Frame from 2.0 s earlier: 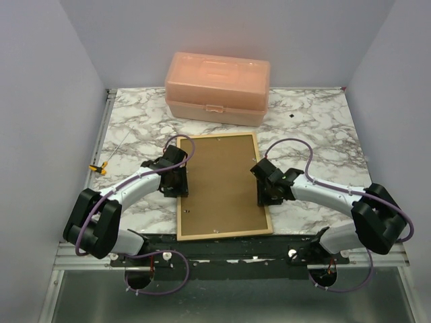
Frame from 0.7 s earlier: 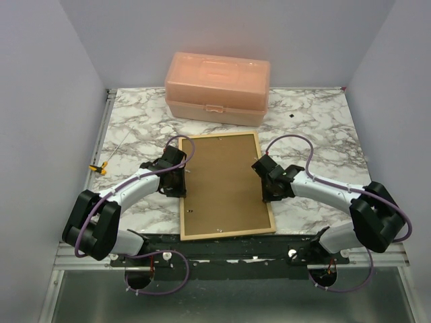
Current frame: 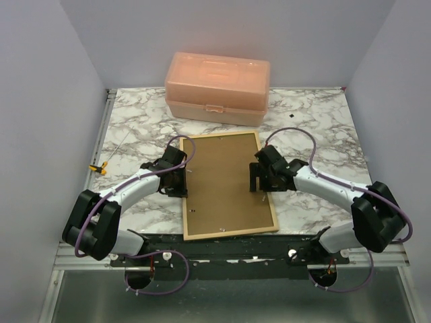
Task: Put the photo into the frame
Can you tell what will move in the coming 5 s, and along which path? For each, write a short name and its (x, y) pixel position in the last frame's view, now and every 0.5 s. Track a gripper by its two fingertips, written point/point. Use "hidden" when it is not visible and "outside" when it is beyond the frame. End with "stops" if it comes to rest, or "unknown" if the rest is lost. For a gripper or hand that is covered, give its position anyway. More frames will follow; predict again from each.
robot's right gripper: (252, 188)/(272, 188) (253, 166)/(273, 169) (260, 195)/(274, 196) (265, 198)/(271, 198) (260, 201)/(275, 200) (260, 203)/(274, 202) (272, 204)/(273, 204) (264, 204)/(275, 203) (253, 203)/(273, 200) (267, 201)/(272, 201) (271, 200)/(272, 200)

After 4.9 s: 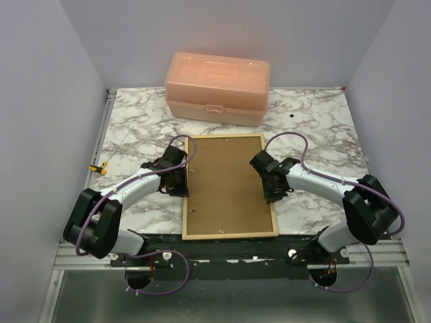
wooden picture frame: (227, 184) (227, 184) (227, 184) (227, 184) (227, 184) (227, 184) (230, 184) (234, 182) stops
robot's left gripper: (186, 195)/(189, 195) (186, 195)/(189, 195) (186, 195)/(189, 195) (186, 195)/(189, 195) (186, 195)/(189, 195) (186, 195)/(189, 195) (189, 194)/(192, 194) (195, 193)/(198, 193) stops
robot's right gripper: (271, 200)/(271, 200) (267, 199)/(273, 199) (251, 184)/(272, 183) (254, 164)/(271, 165) (264, 162)/(267, 162) (262, 161)/(271, 161) (255, 167)/(273, 170) (263, 161)/(277, 163) (269, 157)/(277, 158) (274, 157)/(275, 157) (268, 154)/(280, 155)

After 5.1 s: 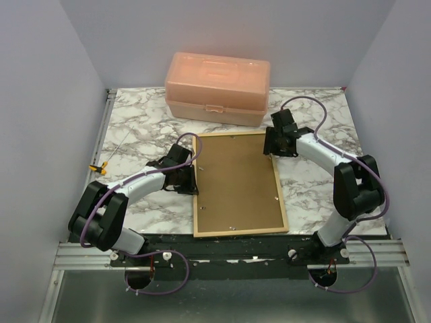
robot's left gripper: (196, 193)/(198, 192) (200, 190)/(211, 190) (198, 202)/(214, 202) (199, 208)/(210, 208) (199, 207)/(208, 207) (193, 202)/(207, 202) (194, 199)/(206, 198) (195, 193)/(207, 192) (195, 192)/(209, 192) (195, 195)/(203, 195) (196, 195)/(200, 195)
robot's right gripper: (267, 153)/(281, 154) (271, 170)/(288, 175) (269, 173)/(285, 178) (269, 173)/(285, 178) (269, 173)/(285, 178) (268, 173)/(284, 178) stops

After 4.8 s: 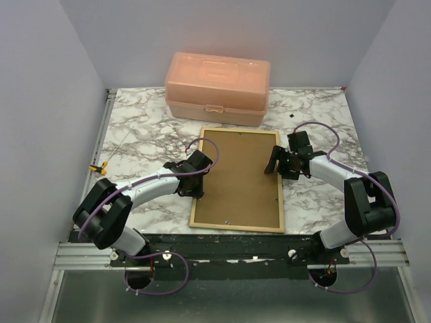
robot's left gripper: (196, 195)/(200, 195) (196, 195)/(200, 195) (197, 196)/(201, 195) (198, 195)/(198, 195) (192, 181)/(205, 177) (194, 162)/(211, 159) (198, 163)/(207, 162) stops

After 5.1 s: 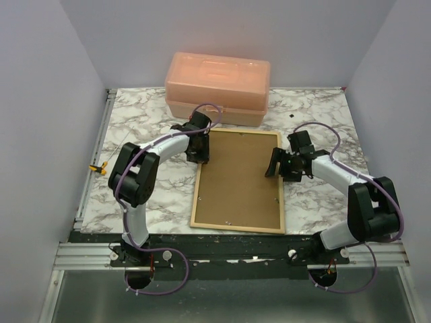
robot's left gripper: (199, 162)/(207, 162) (197, 163)/(208, 160) (189, 160)/(199, 156) (189, 162)/(200, 159) (195, 163)/(205, 161) (199, 163)/(205, 163) (201, 163)/(201, 163) (198, 160)/(207, 159) (200, 160)/(206, 160) (202, 162)/(206, 162) (204, 172)/(208, 171)
robot's right gripper: (266, 175)/(283, 179) (250, 163)/(266, 166) (214, 160)/(220, 160) (205, 163)/(209, 163) (208, 165)/(210, 165) (211, 168)/(213, 168) (211, 168)/(213, 168) (213, 170)/(215, 170) (214, 170)/(215, 170) (216, 173)/(217, 173) (221, 178)/(222, 178)

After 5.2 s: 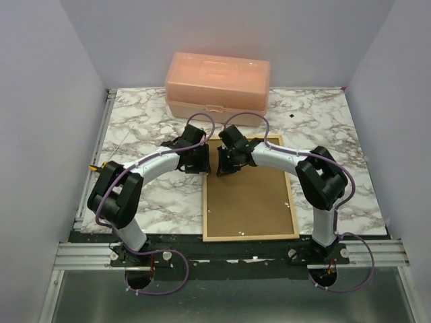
robot's left gripper: (200, 171)/(209, 170) (203, 173)/(211, 173) (204, 175)/(208, 175) (204, 175)/(207, 175) (204, 172)/(207, 172) (205, 173)/(206, 173) (197, 177)/(207, 175) (201, 192)/(210, 190) (205, 202)/(214, 199) (212, 221)/(221, 218) (235, 230)/(243, 226)
robot's right gripper: (218, 174)/(218, 174) (216, 173)/(216, 173) (216, 173)/(216, 173) (216, 173)/(216, 173) (216, 174)/(216, 174) (217, 174)/(217, 174) (217, 174)/(217, 174) (235, 175)/(248, 177) (277, 174)/(294, 183) (257, 161)/(275, 166) (255, 154)/(275, 158)

